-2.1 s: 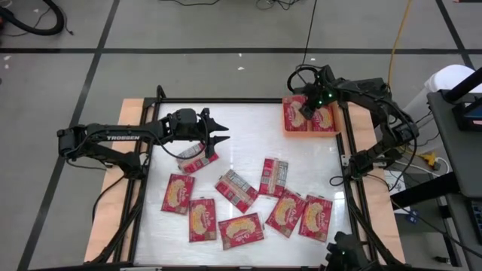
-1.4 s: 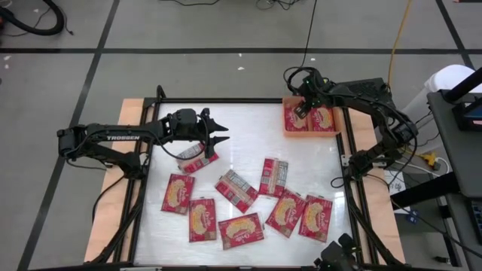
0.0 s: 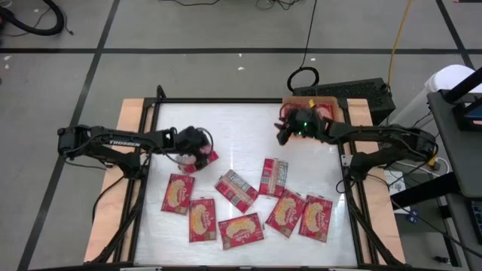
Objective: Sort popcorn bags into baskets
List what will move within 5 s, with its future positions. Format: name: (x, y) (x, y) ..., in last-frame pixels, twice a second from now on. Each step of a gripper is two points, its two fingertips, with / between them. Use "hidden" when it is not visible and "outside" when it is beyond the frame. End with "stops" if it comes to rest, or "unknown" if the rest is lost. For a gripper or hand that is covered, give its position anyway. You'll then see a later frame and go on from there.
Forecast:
red popcorn bag: (197, 157) (197, 157) (197, 157) (197, 157) (201, 153) (212, 147) (215, 141) (217, 147) (219, 145) (221, 144) (224, 141)
robot's left gripper: (207, 144)/(211, 156) (204, 151)/(208, 164) (205, 153)/(208, 163) (208, 154)/(212, 166) (213, 154)/(214, 154) (221, 140)/(221, 140) (219, 137)/(219, 137) (221, 143)/(221, 143) (222, 145)/(222, 145) (220, 133)/(222, 141) (225, 132)/(228, 143)
robot's right gripper: (274, 125)/(278, 120) (263, 130)/(267, 124) (256, 128)/(259, 121) (255, 128)/(258, 121) (250, 134)/(253, 128) (245, 144)/(248, 137) (231, 144)/(235, 133) (225, 142)/(227, 129) (225, 145)/(225, 141) (231, 141)/(231, 141) (233, 136)/(233, 136)

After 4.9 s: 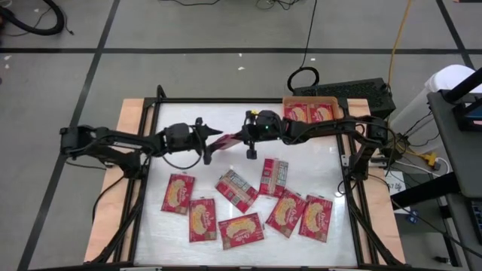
red popcorn bag: (223, 142) (228, 133) (228, 125) (233, 127) (240, 129) (274, 108) (305, 99) (316, 109) (317, 113) stops
robot's left gripper: (223, 133)/(226, 144) (224, 129)/(225, 130) (221, 119)/(222, 120) (226, 124)/(227, 124) (229, 128)/(229, 132) (230, 131)/(231, 140) stops
robot's right gripper: (232, 137)/(232, 137) (235, 130)/(235, 129) (245, 126)/(247, 120) (240, 133)/(241, 124) (243, 127)/(243, 127) (278, 105)/(279, 105) (309, 96)/(309, 95) (321, 109)/(321, 108) (321, 113)/(321, 112) (321, 114)/(324, 110) (312, 110)/(316, 106)

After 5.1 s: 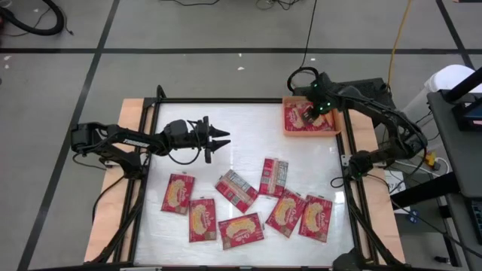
robot's left gripper: (230, 134)/(231, 141) (230, 134)/(231, 141) (230, 134)/(231, 141) (230, 134)/(231, 141) (230, 134)/(231, 141) (230, 134)/(231, 141) (230, 134)/(231, 141) (230, 134)/(231, 141) (229, 140)/(230, 147) (225, 169)/(225, 183) (214, 177)/(215, 191)
robot's right gripper: (309, 114)/(313, 111) (319, 114)/(320, 113) (312, 113)/(313, 113) (316, 112)/(317, 112) (322, 111)/(323, 111) (312, 112)/(312, 112) (316, 115)/(316, 115) (323, 114)/(323, 114) (294, 109)/(294, 109) (266, 132)/(266, 132) (258, 153)/(258, 153)

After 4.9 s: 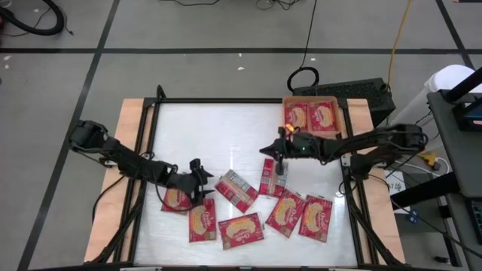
red popcorn bag: (236, 190) (238, 190) (242, 184) (241, 163) (234, 143) (230, 141) (228, 142) (236, 150) (242, 157) stops
robot's left gripper: (214, 177)/(215, 191) (217, 178)/(219, 191) (224, 178)/(224, 178) (226, 153)/(226, 153) (227, 141)/(227, 141) (227, 140)/(227, 140) (227, 138)/(228, 140) (225, 134)/(229, 146) (238, 140)/(242, 156) (251, 144)/(255, 159) (247, 151)/(248, 154)
robot's right gripper: (259, 150)/(259, 150) (254, 164)/(254, 164) (256, 170)/(256, 170) (259, 178)/(260, 175) (252, 163)/(257, 154) (233, 149)/(238, 141) (235, 141)/(235, 140) (242, 145)/(242, 145) (254, 153)/(254, 153) stops

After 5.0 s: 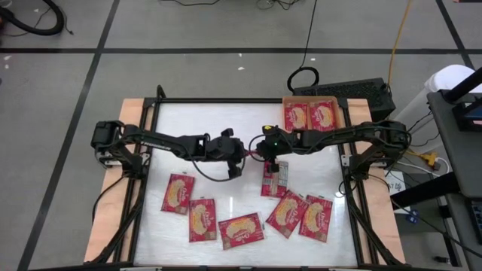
red popcorn bag: (243, 154) (235, 139) (228, 124) (229, 121) (236, 126) (244, 132) (279, 105) (299, 99) (299, 112) (298, 114) (297, 108)
robot's left gripper: (247, 151)/(248, 154) (223, 138)/(224, 139) (208, 120)/(209, 121) (213, 126)/(213, 127) (216, 132)/(216, 133) (222, 130)/(223, 142) (222, 133)/(225, 145) (223, 137)/(225, 146) stops
robot's right gripper: (256, 152)/(256, 151) (258, 142)/(259, 136) (247, 137)/(249, 131) (232, 137)/(234, 127) (233, 133)/(233, 131) (249, 133)/(249, 133) (290, 102)/(290, 102) (305, 106)/(305, 105) (303, 118)/(303, 118) (302, 121)/(302, 120) (303, 109)/(307, 104)

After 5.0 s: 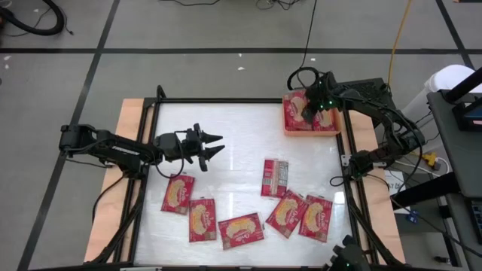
red popcorn bag: (178, 193) (178, 193) (178, 193) (178, 193) (178, 193) (178, 193) (178, 193) (175, 197) (171, 202) stops
robot's left gripper: (223, 138)/(225, 146) (223, 138)/(225, 147) (223, 139)/(225, 147) (221, 141)/(224, 149) (208, 152)/(212, 159) (197, 172)/(200, 181) (194, 166)/(195, 178) (191, 175)/(191, 182) (188, 172)/(188, 173) (179, 174)/(180, 185) (178, 183)/(178, 187)
robot's right gripper: (303, 109)/(307, 104) (295, 112)/(298, 108) (293, 115)/(294, 114) (292, 114)/(293, 113) (270, 133)/(270, 131) (261, 160)/(261, 158) (258, 162)/(258, 160) stops

